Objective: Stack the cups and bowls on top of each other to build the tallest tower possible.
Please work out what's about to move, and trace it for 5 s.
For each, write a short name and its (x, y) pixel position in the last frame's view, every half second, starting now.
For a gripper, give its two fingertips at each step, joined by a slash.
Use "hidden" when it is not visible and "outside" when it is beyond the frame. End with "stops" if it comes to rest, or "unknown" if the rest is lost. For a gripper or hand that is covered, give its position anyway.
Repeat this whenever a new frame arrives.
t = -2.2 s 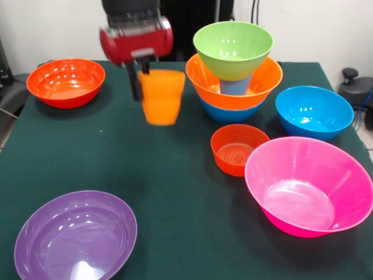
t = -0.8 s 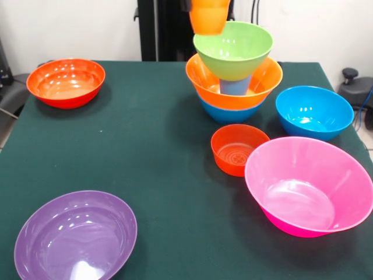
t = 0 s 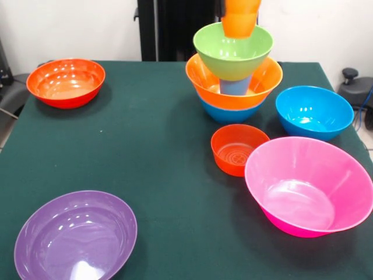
orange cup: (241, 13) (222, 23) (213, 27) (221, 19) (229, 15) (233, 20) (235, 23) (236, 26) (242, 39) (244, 51) (237, 50)
green bowl: (233, 50) (233, 50) (230, 50) (227, 50) (221, 47) (222, 44) (227, 43) (228, 44) (238, 51) (259, 61) (257, 61)
light blue cup: (235, 83) (235, 83) (234, 83) (233, 82) (228, 80) (224, 77) (223, 76) (224, 77) (226, 81) (232, 85) (232, 84)
gripper: (228, 14)/(228, 14) (210, 27)/(210, 27) (202, 32)/(202, 32) (210, 19)/(210, 19) (219, 17)/(219, 17) (221, 25)/(221, 25) (224, 29)/(224, 29) (223, 29)/(223, 29) (232, 44)/(232, 44) (234, 53)/(234, 53) (222, 51)/(222, 51)

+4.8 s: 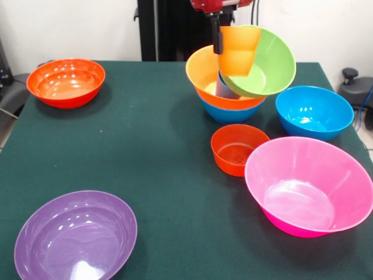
orange cup: (238, 50) (235, 49) (236, 45) (238, 40) (242, 32) (240, 33) (233, 33) (230, 27) (237, 24) (240, 24) (254, 58)
green bowl: (258, 61) (256, 62) (255, 62) (256, 61) (245, 62) (237, 60) (230, 56) (225, 50) (225, 49) (228, 49) (254, 64)
light blue cup: (232, 84) (232, 84) (234, 85) (236, 85) (240, 85) (242, 86) (240, 84) (232, 82) (231, 81) (231, 81) (235, 87)
gripper: (224, 51)/(224, 51) (222, 49)/(222, 49) (224, 46)/(224, 46) (228, 40)/(228, 40) (231, 32)/(231, 32) (227, 38)/(227, 38) (220, 37)/(220, 37) (217, 32)/(217, 32) (226, 29)/(226, 29) (230, 38)/(230, 38) (243, 62)/(243, 62)

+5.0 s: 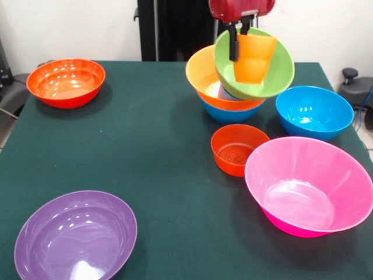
orange cup: (254, 58) (250, 58) (247, 56) (244, 50) (244, 34) (248, 21) (255, 22) (268, 36) (278, 40) (277, 39) (264, 43)
green bowl: (254, 64) (256, 63) (261, 61) (268, 60) stops
gripper: (242, 60)/(242, 60) (239, 60)/(239, 60) (233, 57)/(233, 57) (229, 53)/(229, 53) (230, 35)/(230, 35) (230, 20)/(230, 20) (238, 24)/(238, 24) (251, 37)/(251, 37) (270, 40)/(270, 40) (264, 40)/(264, 40) (252, 45)/(252, 45)

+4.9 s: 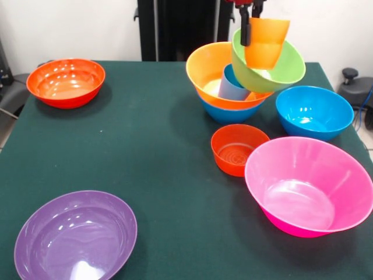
orange cup: (265, 43) (260, 42) (260, 40) (273, 55) (281, 63) stops
gripper: (253, 44)/(253, 44) (248, 45)/(248, 45) (245, 42)/(245, 42) (260, 38)/(254, 40) (268, 27)/(250, 33) (264, 12)/(243, 18) (226, 9)/(202, 15) (150, 32)/(124, 39) (93, 51)/(66, 59) (94, 59)/(66, 65) (114, 62)/(89, 69)

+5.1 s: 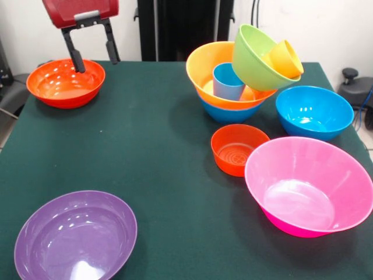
gripper: (114, 63)/(89, 70) (97, 70)/(73, 75) (95, 61)/(72, 65) (104, 54)/(82, 58) (113, 64)/(93, 69) (123, 73)/(105, 79) (127, 74)/(110, 80) (124, 74)/(106, 79) (116, 74)/(99, 78) (107, 73)/(89, 77) (106, 75)/(88, 79)

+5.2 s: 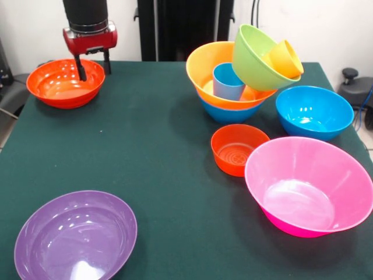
shallow red bowl: (66, 83) (66, 83) (66, 83) (66, 84) (60, 84) (55, 85) (52, 86) (46, 87) (35, 83) (44, 67) (76, 58)
gripper: (108, 77)/(91, 81) (110, 79)/(93, 83) (119, 83)/(102, 86) (116, 81)/(99, 83) (99, 75)/(82, 75) (96, 81)/(79, 82) (100, 95)/(86, 95) (83, 94)/(80, 94) (72, 77)/(72, 77) (89, 60)/(89, 60) (135, 48)/(135, 48)

